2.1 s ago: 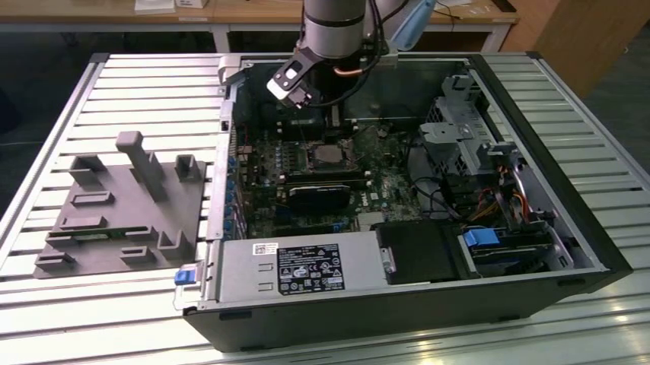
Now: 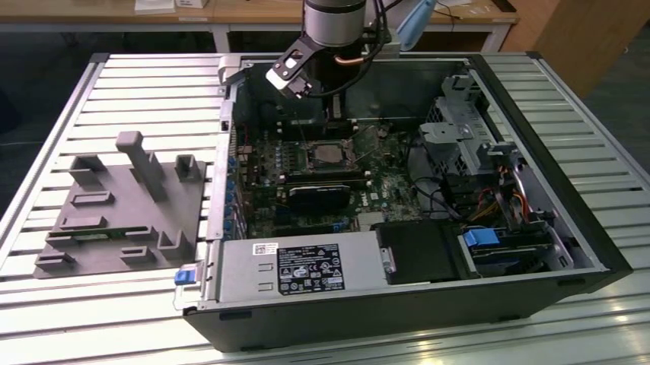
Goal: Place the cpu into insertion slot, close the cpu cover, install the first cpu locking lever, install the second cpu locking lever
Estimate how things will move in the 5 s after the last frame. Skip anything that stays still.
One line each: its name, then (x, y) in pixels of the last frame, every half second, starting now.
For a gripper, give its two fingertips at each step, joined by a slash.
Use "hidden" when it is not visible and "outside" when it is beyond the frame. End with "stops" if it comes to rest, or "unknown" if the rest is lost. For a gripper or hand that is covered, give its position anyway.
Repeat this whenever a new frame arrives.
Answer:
gripper: (333, 140)/(333, 140) (333, 140)/(333, 140) (333, 138)/(333, 138) (333, 138)/(333, 138) (340, 137)/(340, 137) (351, 137)/(351, 137) (360, 136)/(360, 136) (369, 136)/(369, 135) (378, 135)/(378, 135) (386, 135)/(386, 135) (387, 136)/(387, 136)

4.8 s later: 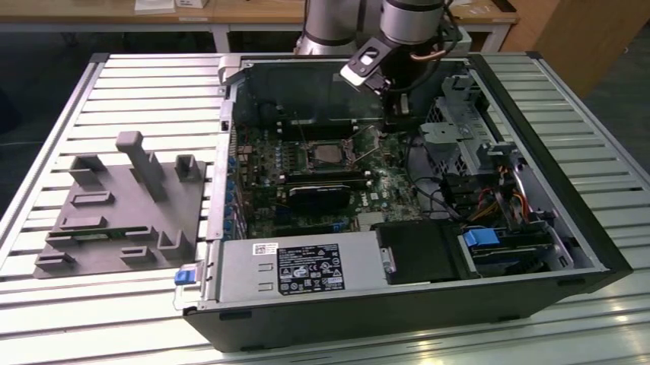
metal cpu socket cover: (364, 143) (364, 143) (364, 143) (364, 143) (364, 143) (362, 142) (360, 141) (357, 139) (353, 138) (350, 138) (346, 138)
gripper: (386, 135)/(386, 135) (388, 137)/(388, 136) (388, 139)/(388, 139) (388, 140)/(388, 140) (386, 140)/(386, 140) (379, 141)/(379, 141) (377, 141)/(377, 141) (374, 141)/(374, 141) (368, 141)/(368, 141) (363, 142)/(363, 142) (358, 142)/(358, 142)

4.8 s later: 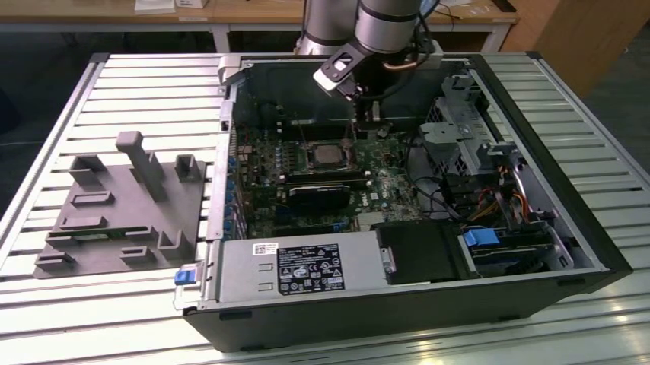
metal cpu socket cover: (348, 138) (343, 139) (338, 140) (335, 142) (332, 145) (330, 148) stops
gripper: (360, 142)/(360, 142) (356, 142)/(356, 142) (351, 142)/(351, 142) (348, 143)/(348, 143) (344, 144)/(344, 143) (341, 145)/(341, 145) (336, 147)/(336, 147) stops

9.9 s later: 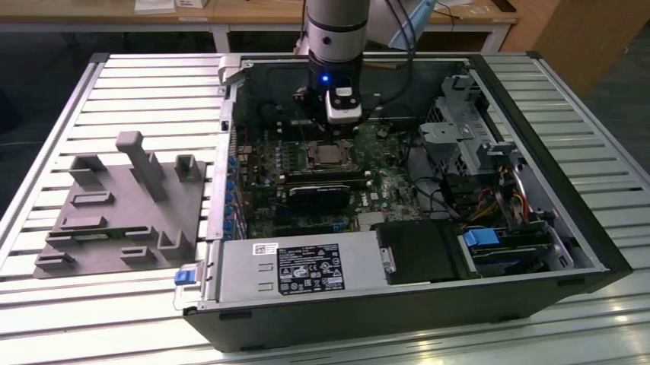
gripper: (331, 146)/(331, 146) (331, 145)/(331, 145) (331, 145)/(331, 145) (331, 146)/(331, 146) (332, 149)/(332, 149) (331, 151)/(331, 151) (329, 151)/(329, 151) (325, 153)/(325, 153) (321, 155)/(321, 155) stops

